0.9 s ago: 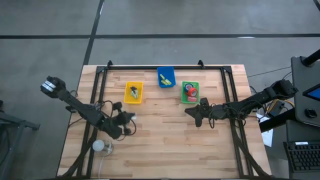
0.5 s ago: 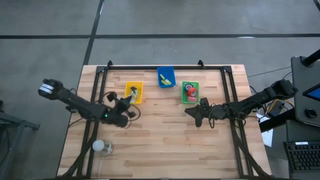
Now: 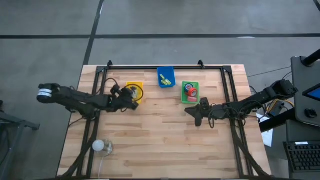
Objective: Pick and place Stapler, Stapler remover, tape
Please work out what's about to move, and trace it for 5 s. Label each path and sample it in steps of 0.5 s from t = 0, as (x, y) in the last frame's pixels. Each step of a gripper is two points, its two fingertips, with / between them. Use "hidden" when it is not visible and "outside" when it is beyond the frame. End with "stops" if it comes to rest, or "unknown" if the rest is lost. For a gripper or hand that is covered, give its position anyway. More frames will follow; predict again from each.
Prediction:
robot's left gripper: (132, 91)/(133, 91) (134, 91)/(134, 92) (133, 90)/(136, 92) (149, 103)/(149, 103) (146, 116)/(146, 116) (133, 114)/(133, 114) (128, 114)/(128, 115) (125, 116)/(125, 116) stops
robot's right gripper: (185, 110)/(185, 109) (185, 110)/(185, 110) (185, 110)/(185, 110) (186, 111)/(186, 111) (186, 114)/(186, 114) (196, 113)/(196, 113) (199, 112)/(199, 112) stops

